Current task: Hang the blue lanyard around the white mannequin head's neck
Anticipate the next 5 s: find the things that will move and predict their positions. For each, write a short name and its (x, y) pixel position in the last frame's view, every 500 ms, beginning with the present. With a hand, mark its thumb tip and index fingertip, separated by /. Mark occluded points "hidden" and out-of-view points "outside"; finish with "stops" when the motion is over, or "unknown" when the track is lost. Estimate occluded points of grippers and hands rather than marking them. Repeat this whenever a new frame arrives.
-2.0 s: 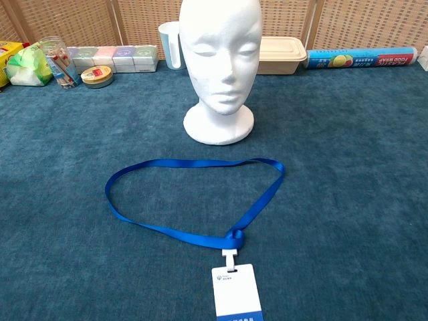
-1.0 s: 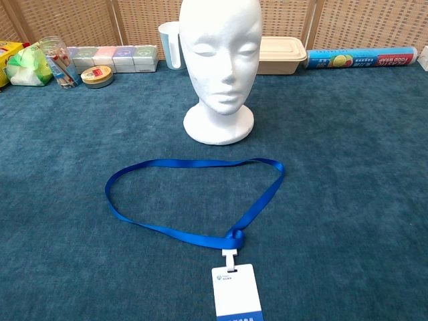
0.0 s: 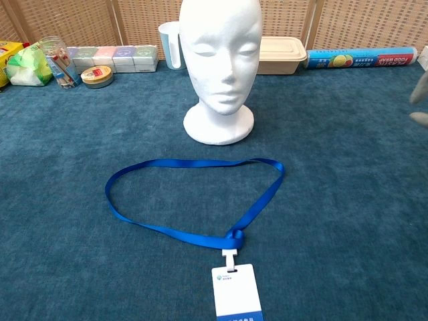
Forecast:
right robot hand: (411, 116)/(413, 101) (345, 138)/(348, 122) (298, 160)/(302, 141) (281, 165)/(286, 147) (268, 167)/(275, 151) (267, 171)/(273, 154) (269, 168)/(277, 158) (274, 166)/(282, 161) (273, 164)/(282, 161) (272, 160)/(281, 158) (269, 157)/(278, 156)

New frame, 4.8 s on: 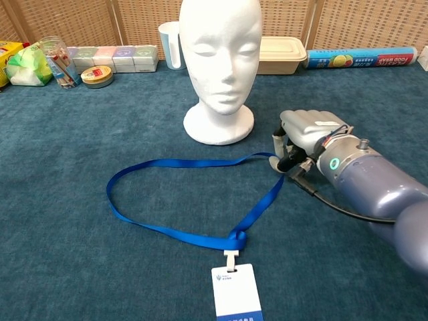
blue lanyard with badge: (207, 227) (208, 226) (208, 226) (209, 227) (210, 228) (210, 228) (210, 228) (211, 228) (211, 227) (211, 225) (212, 218)
left robot hand: outside outside (107, 128)/(85, 124) (129, 157)/(114, 150) (134, 170)/(123, 162) (136, 171)/(125, 163) (136, 172)/(126, 165) (137, 172)/(123, 166) (134, 167)/(121, 163) (131, 158)/(119, 157) (128, 141)/(116, 139)
right robot hand: (271, 158)/(280, 156) (266, 157)/(275, 156) (265, 156)/(275, 156) (270, 157)/(280, 157) (273, 158)/(283, 158) (272, 159)/(282, 160) (273, 160)/(282, 161) (273, 161)/(283, 161) (274, 161)/(284, 161) (275, 159)/(285, 159) (276, 147)/(286, 147)

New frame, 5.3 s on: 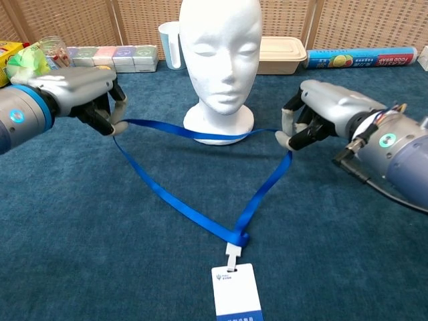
blue lanyard with badge: (213, 210) (225, 163) (235, 84) (247, 56) (230, 68) (231, 57) (229, 60) (231, 63) (232, 64) (233, 73) (241, 101)
left robot hand: (126, 124)/(113, 123) (126, 84)/(112, 82) outside outside outside outside outside outside outside outside (176, 5)/(175, 1)
right robot hand: (278, 134)/(288, 134) (289, 92)/(300, 92) outside outside outside outside outside outside outside outside (296, 1)/(293, 0)

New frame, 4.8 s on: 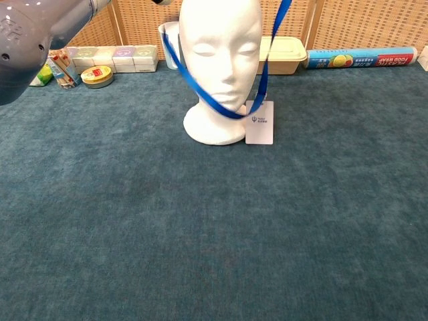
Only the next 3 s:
blue lanyard with badge: (233, 82) (249, 121) (250, 125) stops
left robot hand: (171, 1)/(167, 0) (181, 10)/(183, 1) outside outside outside outside outside

